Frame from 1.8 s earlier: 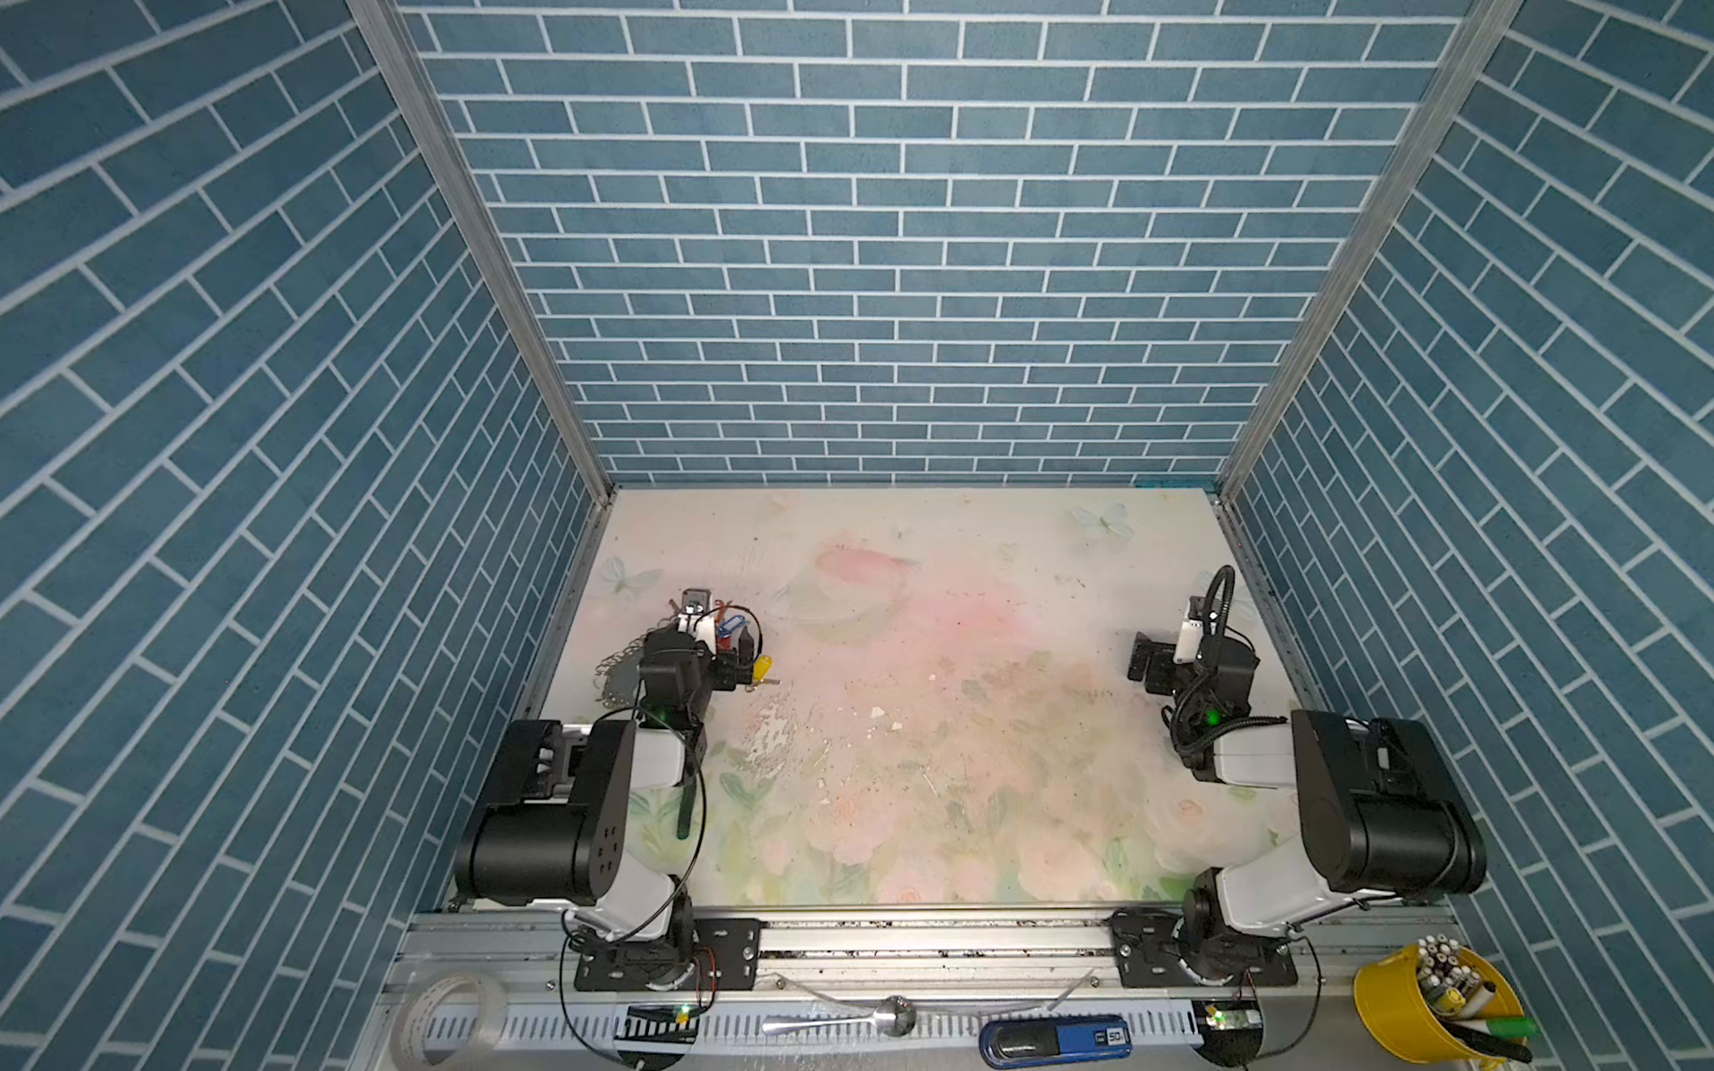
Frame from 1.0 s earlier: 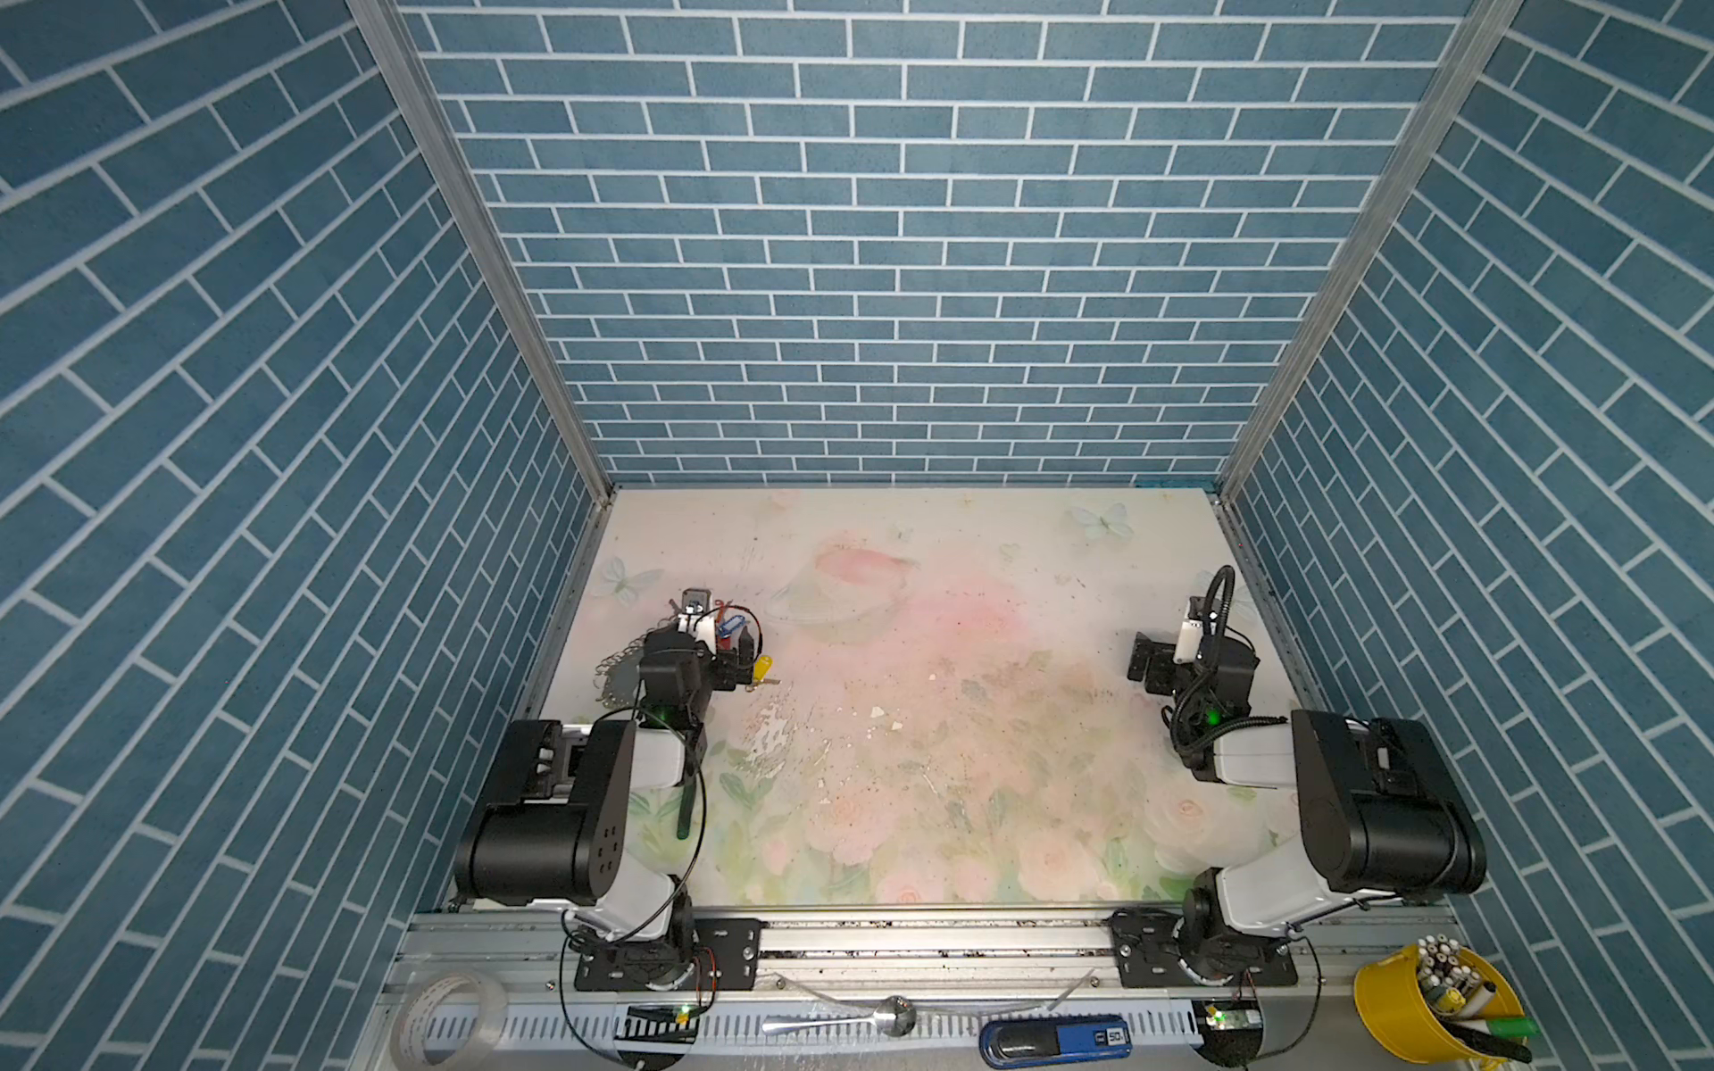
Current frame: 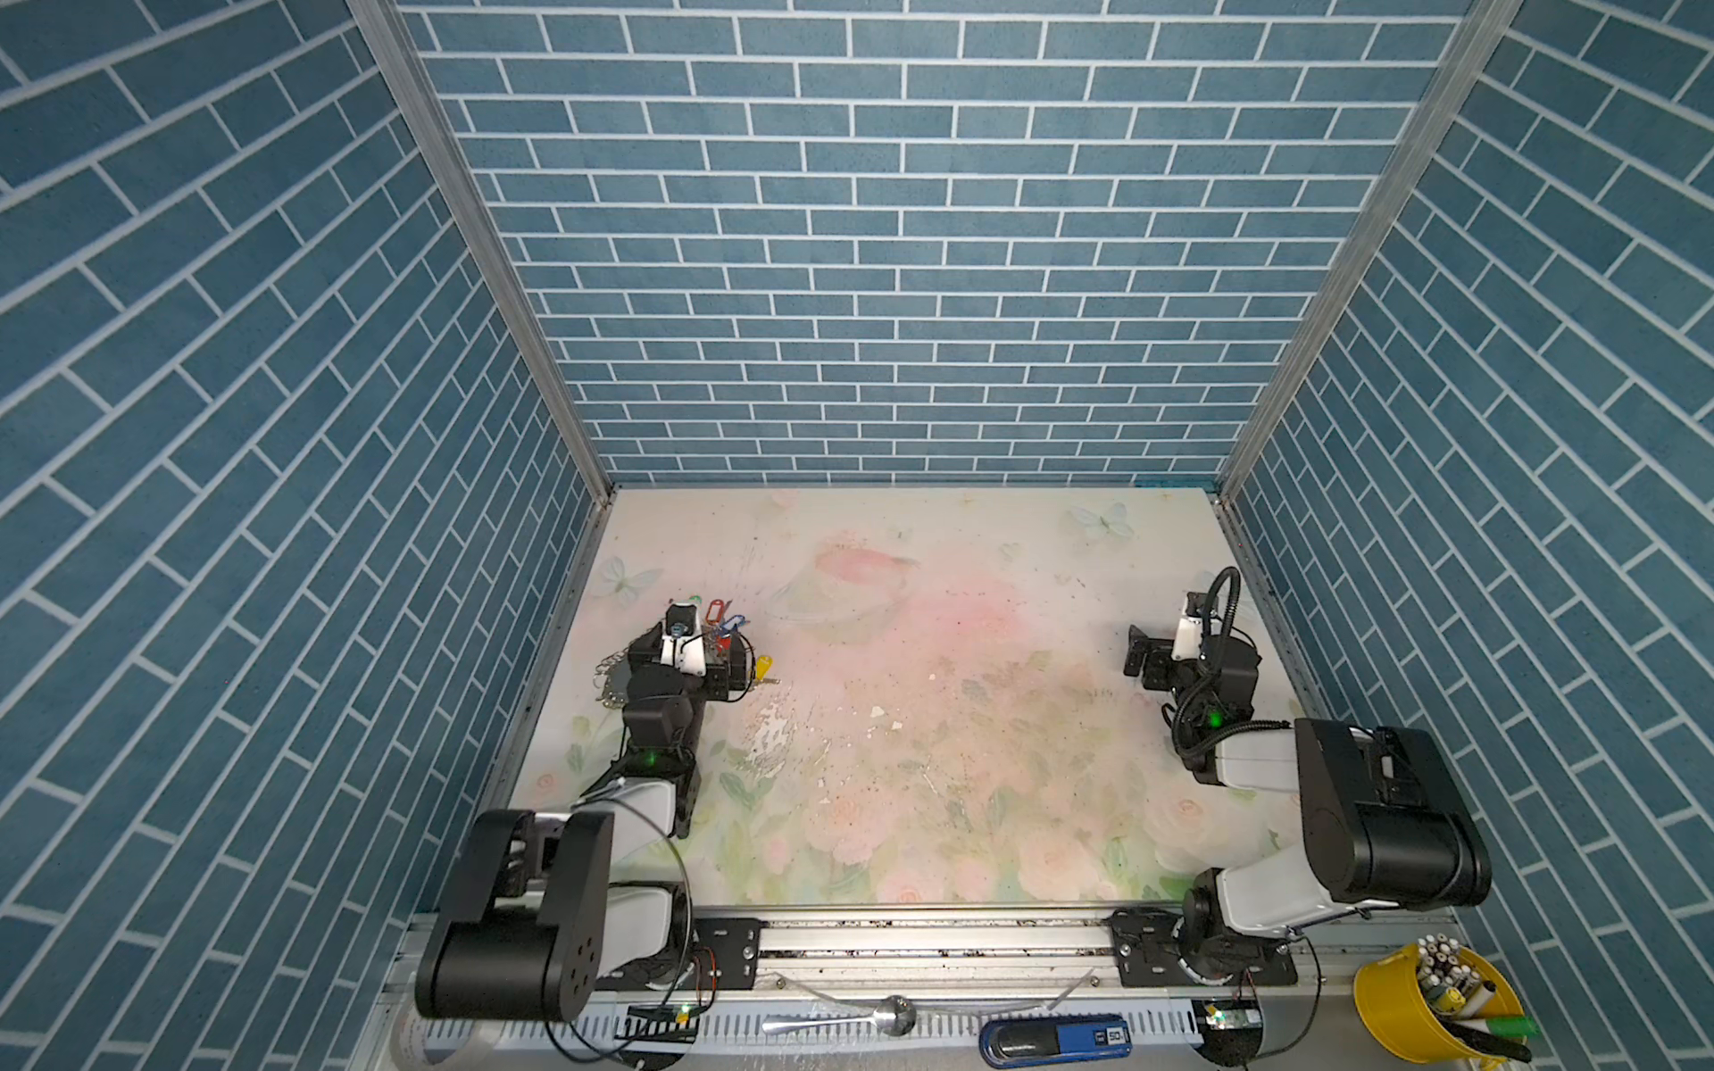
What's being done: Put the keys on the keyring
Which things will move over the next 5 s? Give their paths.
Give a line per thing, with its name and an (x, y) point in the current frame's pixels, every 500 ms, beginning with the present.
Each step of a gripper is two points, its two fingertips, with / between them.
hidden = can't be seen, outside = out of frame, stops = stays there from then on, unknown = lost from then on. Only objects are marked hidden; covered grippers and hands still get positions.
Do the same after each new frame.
large metal keyring with tagged keys: (669, 661) (669, 661) (669, 661) (669, 661) (669, 661) (669, 661) (742, 661) (773, 661) (775, 663) (774, 664) (855, 664)
robot's left gripper: (665, 626)/(733, 629) (618, 601)/(687, 570) (709, 634)/(772, 615) (736, 609)/(806, 611) (682, 643)/(741, 631) (699, 654)/(750, 637) (781, 639)/(824, 629) (886, 633)/(932, 635) (777, 633)/(822, 633) (801, 652)/(835, 651) (889, 636)/(916, 639)
robot's right gripper: (1134, 630)/(1198, 635) (1159, 595)/(1230, 600) (1185, 601)/(1241, 630) (1107, 644)/(1158, 664) (1091, 666)/(1142, 684) stops

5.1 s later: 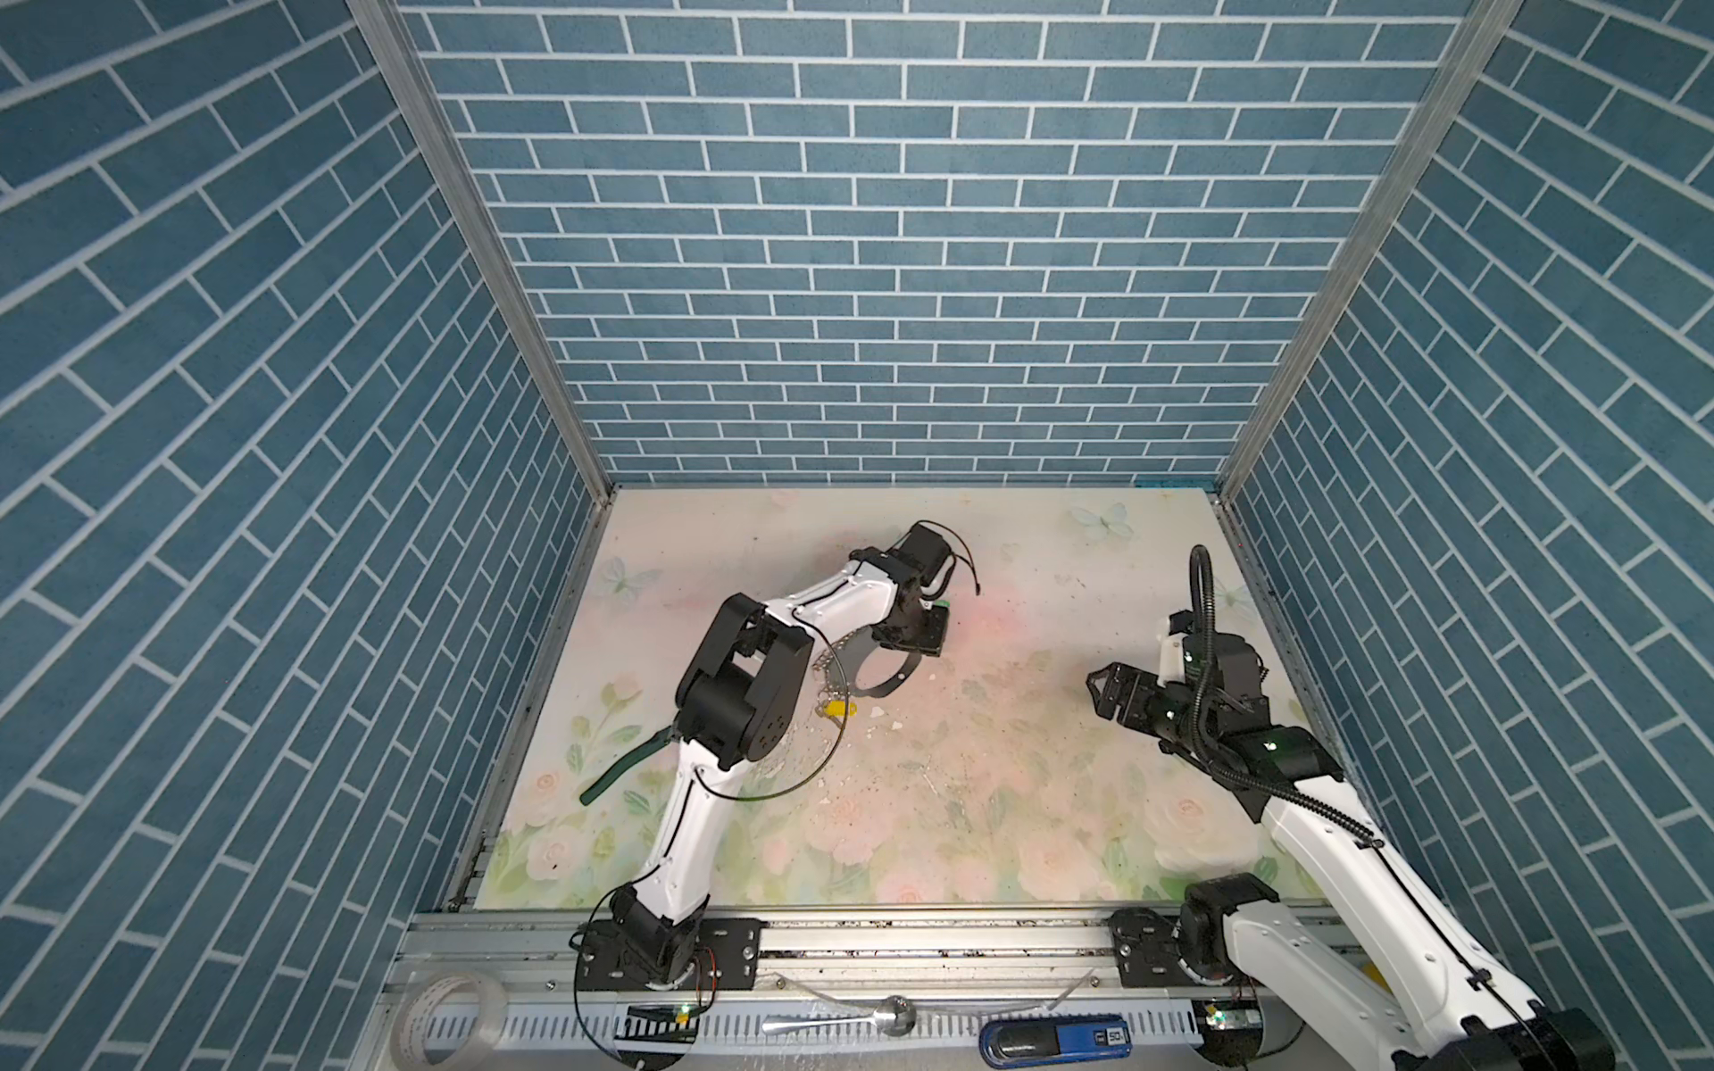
large metal keyring with tagged keys: (876, 664) (900, 667) (905, 664) (908, 661) (905, 664) (921, 706) (936, 748) (949, 770) (949, 765) (940, 752) (944, 747)
robot's left gripper: (912, 644)/(938, 648) (899, 626)/(928, 627) (881, 630)/(904, 623) (894, 618)/(905, 615) (897, 614)/(899, 614) (931, 614)/(933, 615) (950, 694)/(951, 696) (955, 739)/(955, 741) (956, 734)/(956, 736) (947, 714)/(948, 716) (945, 711)/(945, 713)
robot's right gripper: (1090, 679)/(1141, 697) (1097, 680)/(1150, 698) (1098, 683)/(1151, 702) (1098, 686)/(1151, 704) (1098, 687)/(1152, 705) (1086, 666)/(1129, 677) (1029, 681)/(1055, 676) (968, 736)/(986, 716) (952, 766)/(963, 748) (954, 772)/(959, 765) (972, 752)/(979, 742)

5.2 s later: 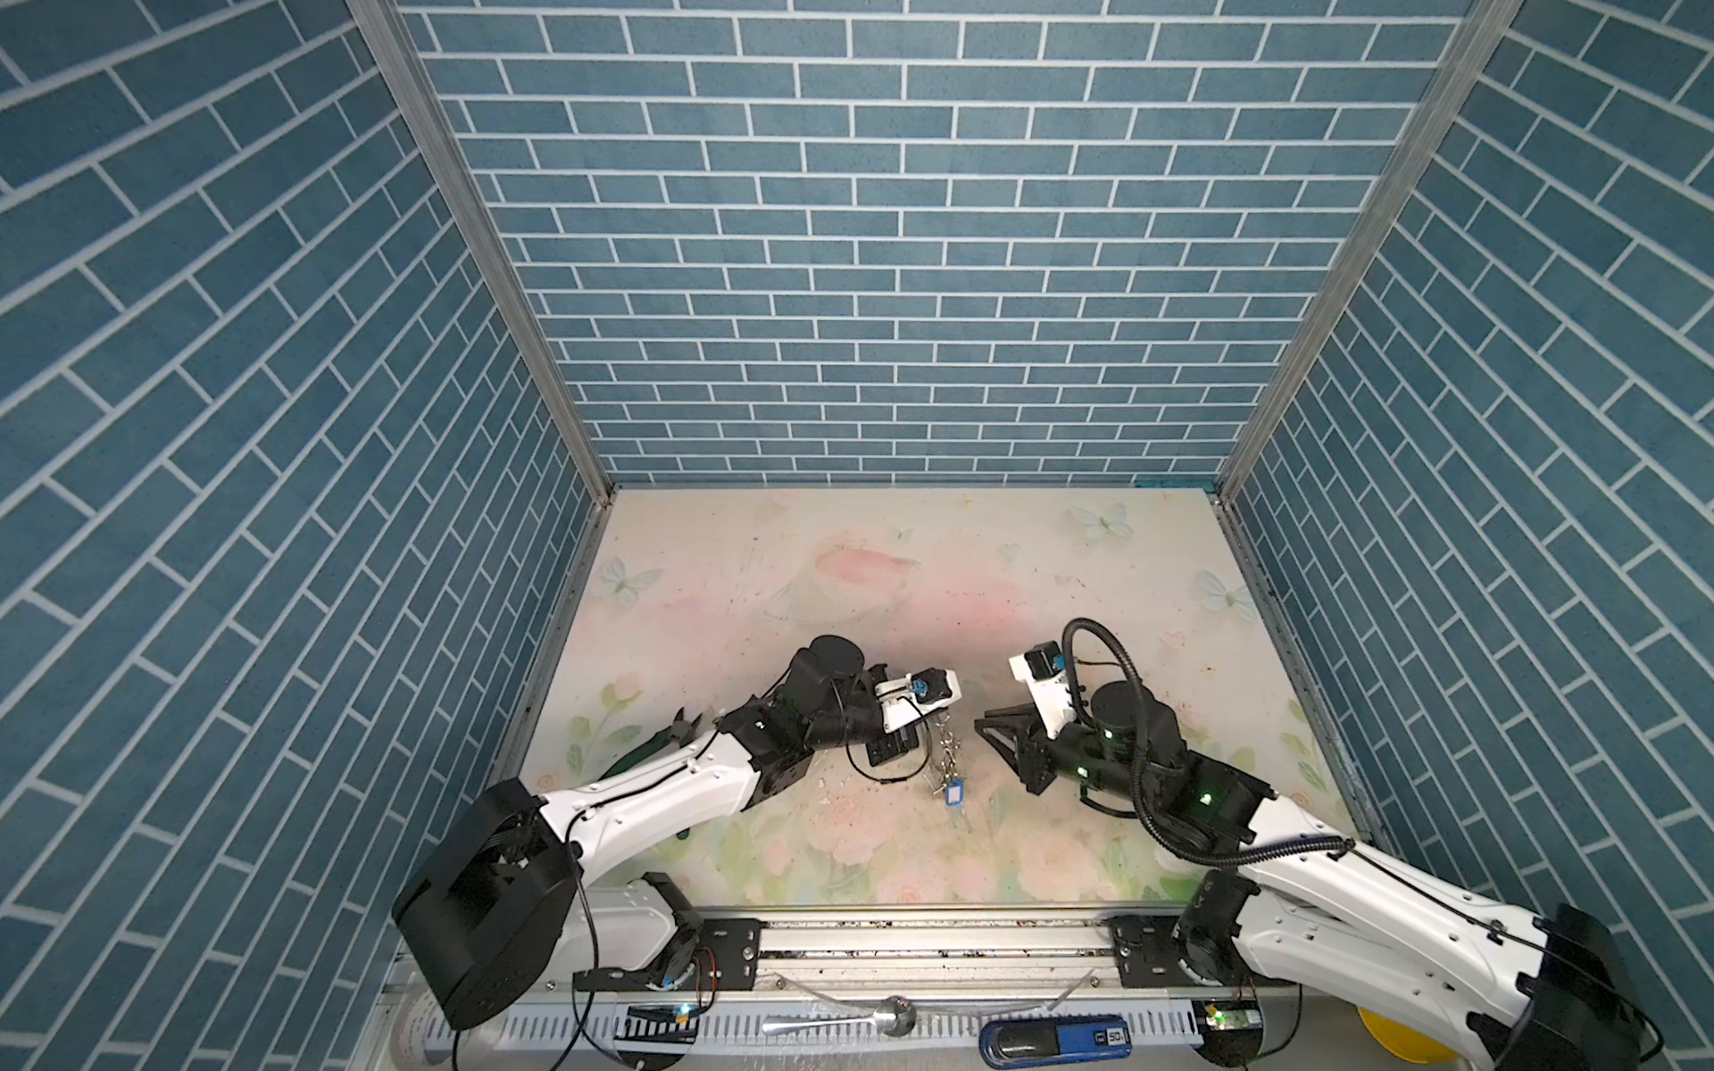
large metal keyring with tagged keys: (945, 744) (950, 733) (952, 731) (950, 730) (952, 725) (967, 718) stops
robot's right gripper: (977, 723)/(985, 717) (959, 696)/(968, 696) (951, 698)/(959, 699) (950, 698)/(956, 699) (953, 701)/(954, 701) (968, 705)/(969, 705) (974, 713)/(974, 712) (976, 727)/(976, 727) (979, 723)/(979, 723) (975, 720)/(975, 720) (966, 716)/(966, 716)

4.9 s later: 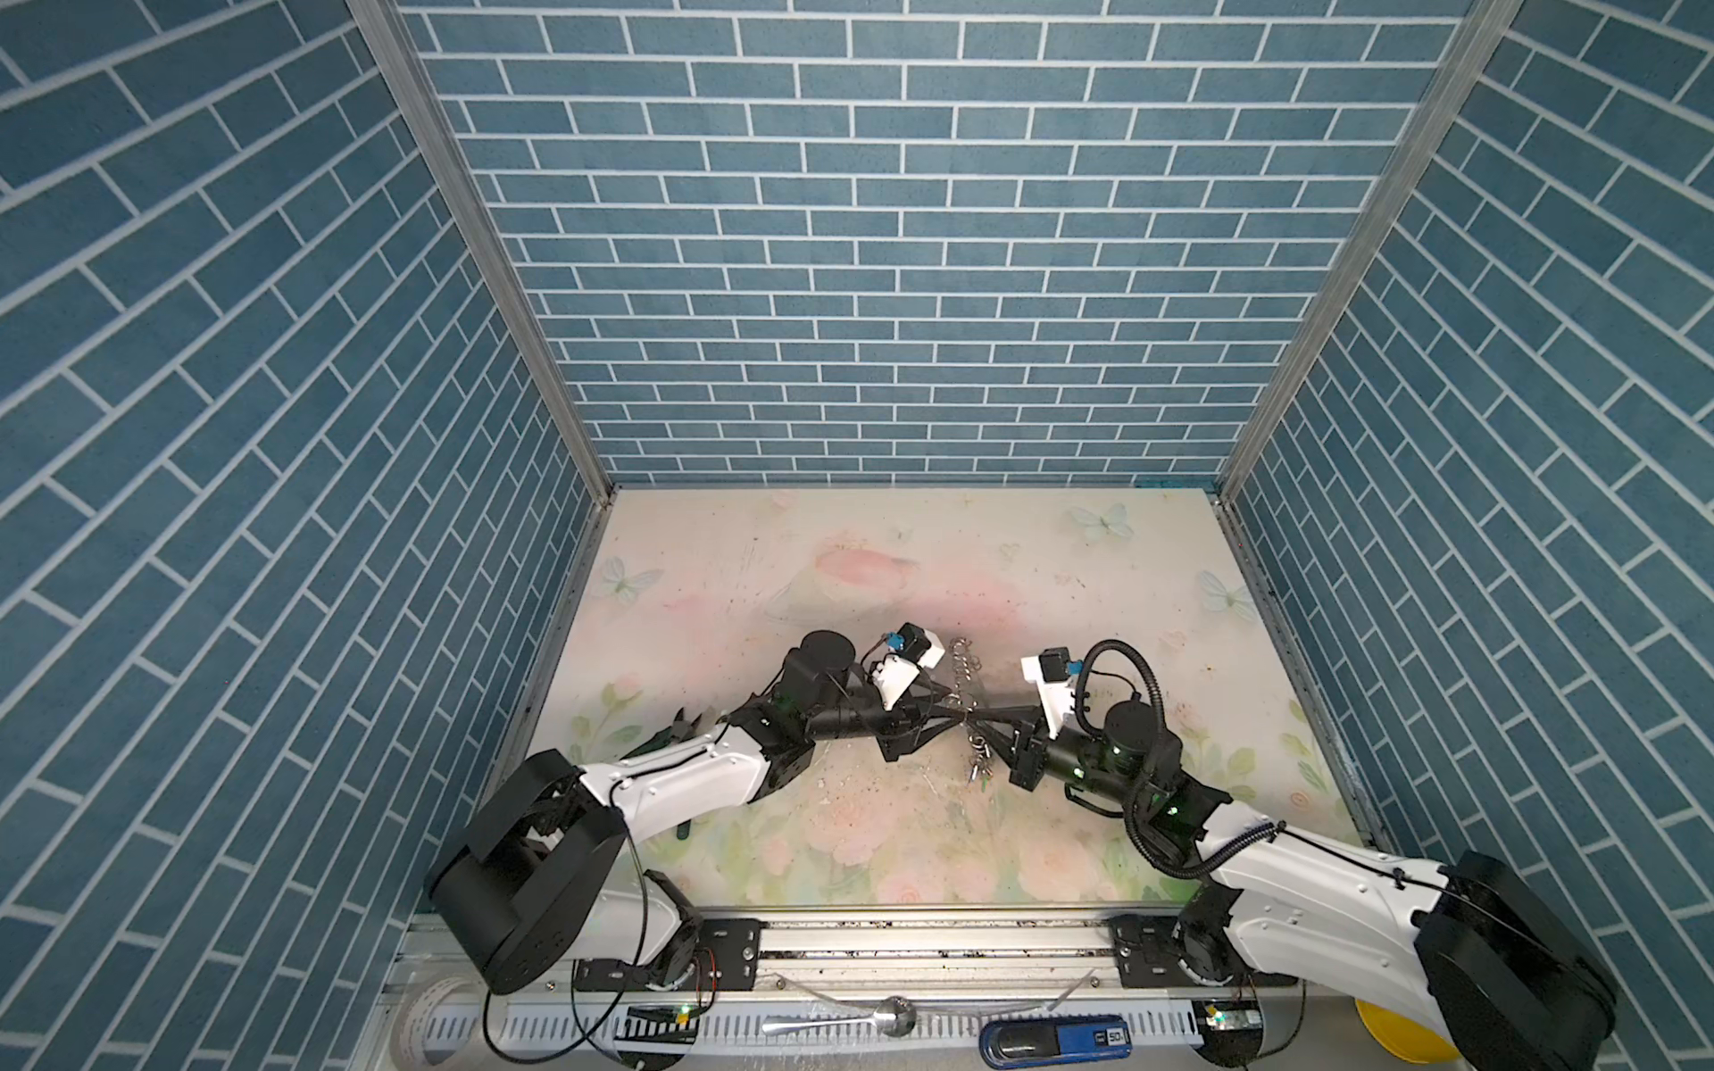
robot's left gripper: (952, 696)/(963, 717) (962, 700)/(968, 713) (944, 708)/(952, 721) (951, 720)/(956, 732) (958, 719)/(962, 729) (959, 721)/(961, 726) (957, 733)/(957, 735) (933, 713)/(942, 733) stops

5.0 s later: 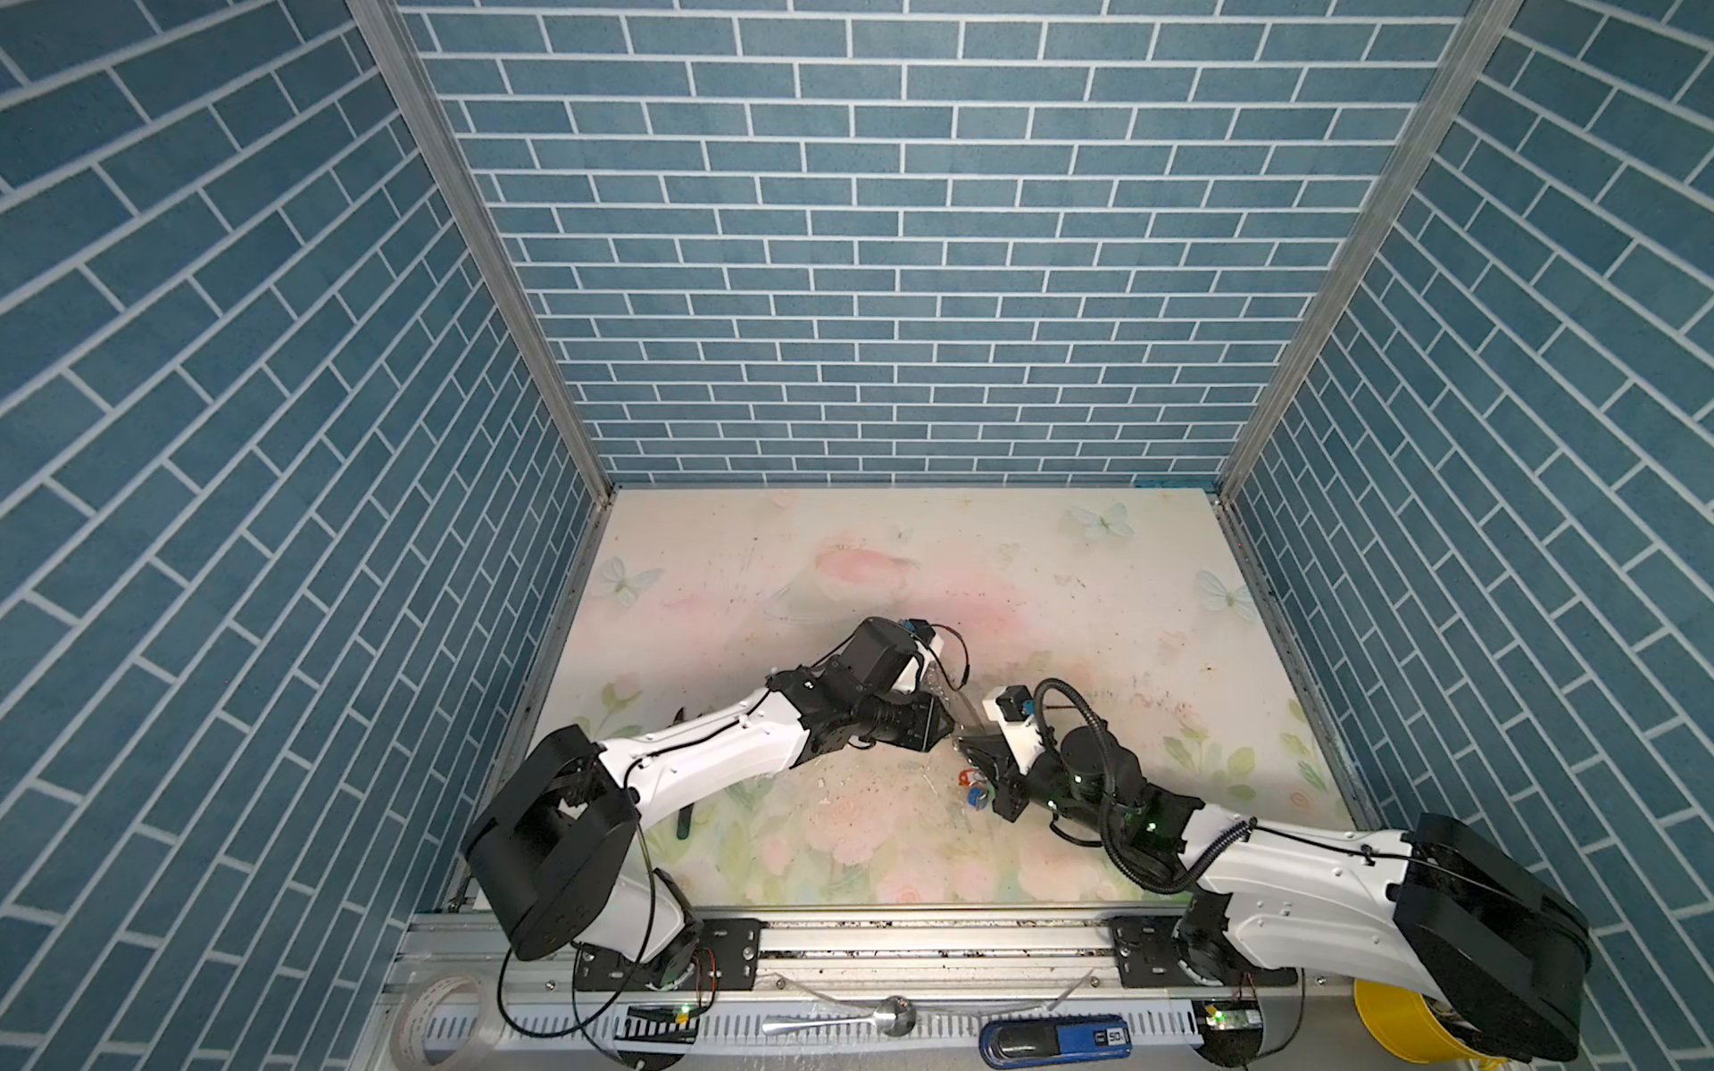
robot's right gripper: (962, 743)/(962, 743) (960, 748)/(960, 748) (962, 747)/(962, 746) (970, 742)/(980, 732) (978, 721)/(988, 714) (968, 734)/(979, 727) stops

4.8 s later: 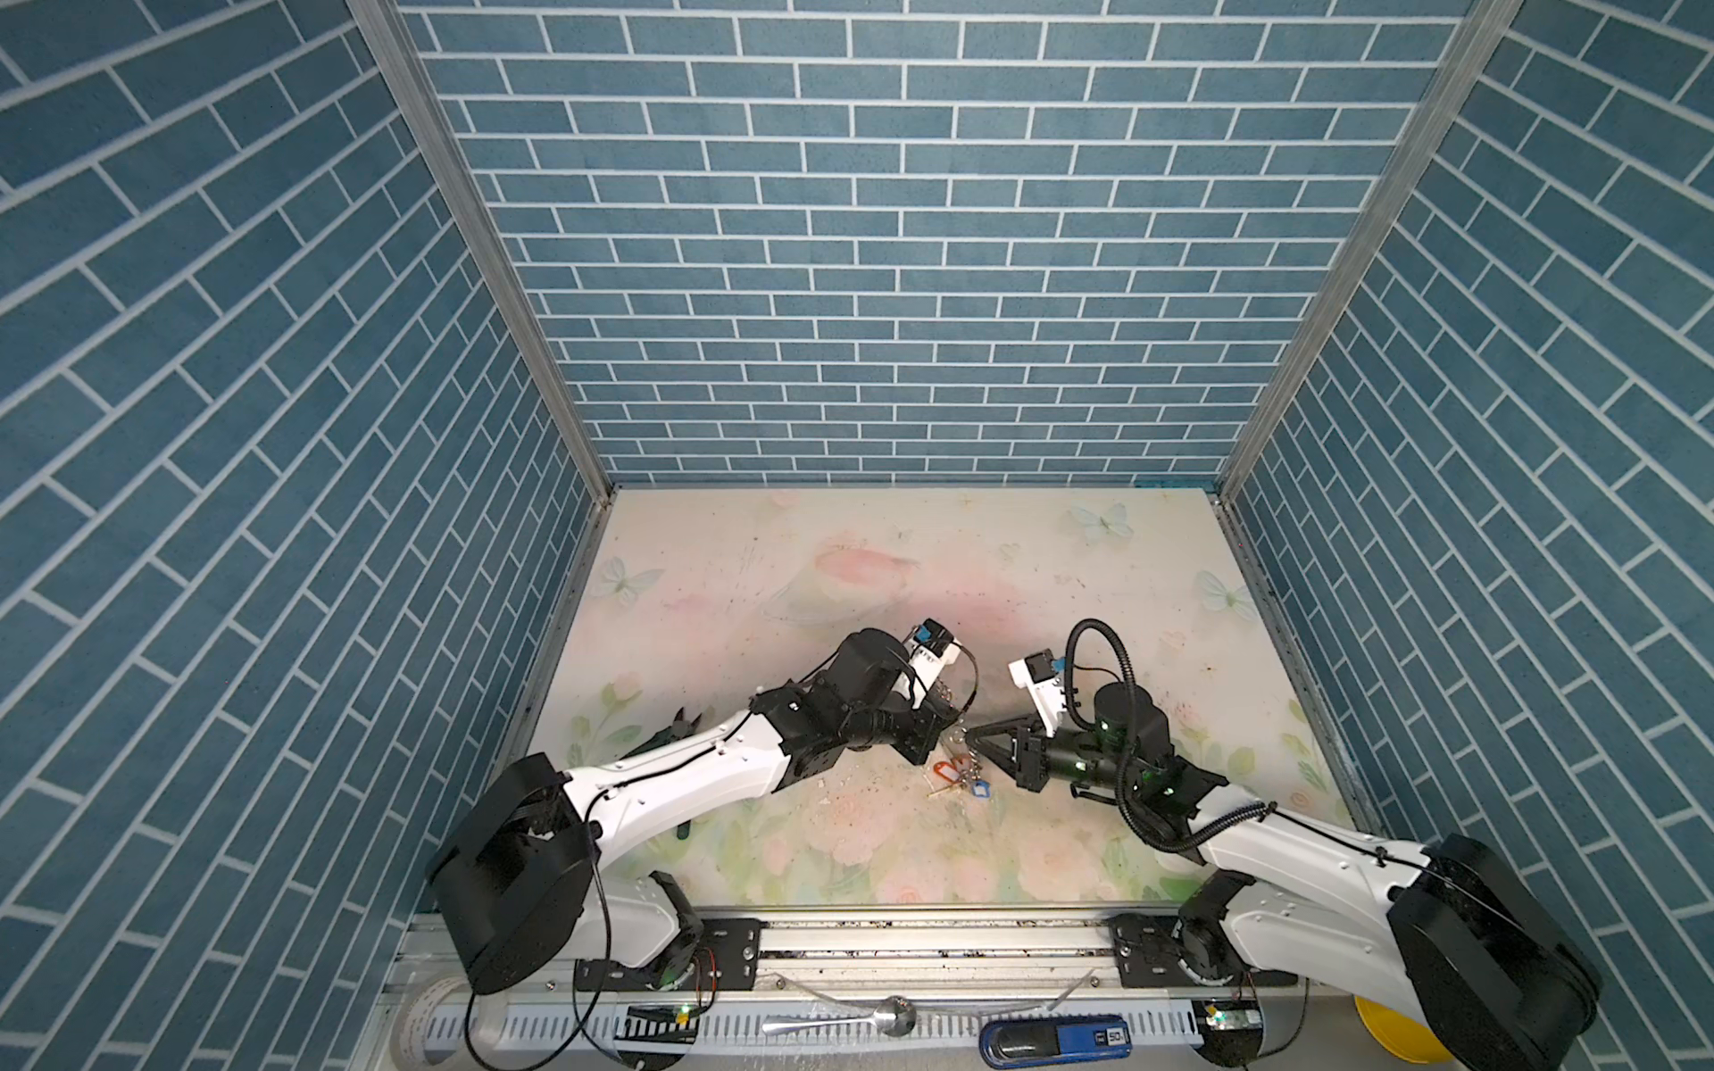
large metal keyring with tagged keys: (951, 731) (951, 735) (951, 739) (956, 741) (957, 744) (949, 743) (957, 743) (962, 757) (958, 777) (957, 788) (953, 791)
robot's left gripper: (957, 716)/(957, 716) (960, 720)/(960, 721) (958, 722)/(958, 722) (956, 720)/(956, 721) (962, 711)/(963, 711) (963, 714)/(963, 714) (926, 698)/(943, 708) (942, 716)/(950, 734) (960, 738)/(963, 756) (965, 756)/(965, 760) (961, 758)/(961, 758)

